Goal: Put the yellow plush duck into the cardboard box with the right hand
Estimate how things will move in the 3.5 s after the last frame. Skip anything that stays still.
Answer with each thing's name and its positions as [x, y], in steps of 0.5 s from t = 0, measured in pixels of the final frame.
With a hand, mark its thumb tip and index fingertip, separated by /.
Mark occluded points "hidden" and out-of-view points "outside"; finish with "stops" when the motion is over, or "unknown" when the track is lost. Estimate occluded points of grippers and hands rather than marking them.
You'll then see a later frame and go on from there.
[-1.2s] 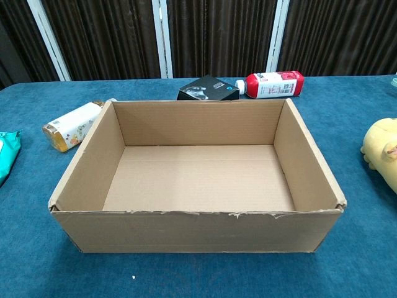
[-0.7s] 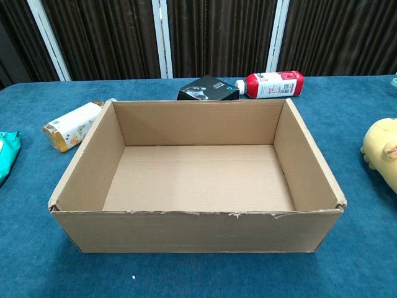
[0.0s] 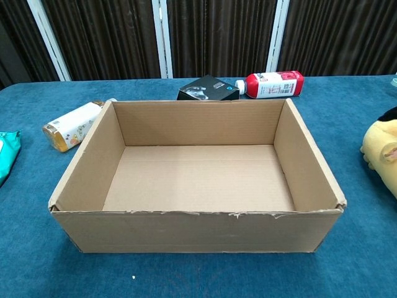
yellow plush duck: [392, 158] [391, 163] [395, 158] [395, 108] [357, 94] [307, 128] [257, 171] [262, 172]
right robot hand: [396, 158]/[378, 120] [396, 179]/[369, 158] [396, 178]/[391, 154] [396, 127]/[396, 100] [373, 105]/[336, 76] [337, 121]/[276, 67] [298, 143]/[220, 59] outside

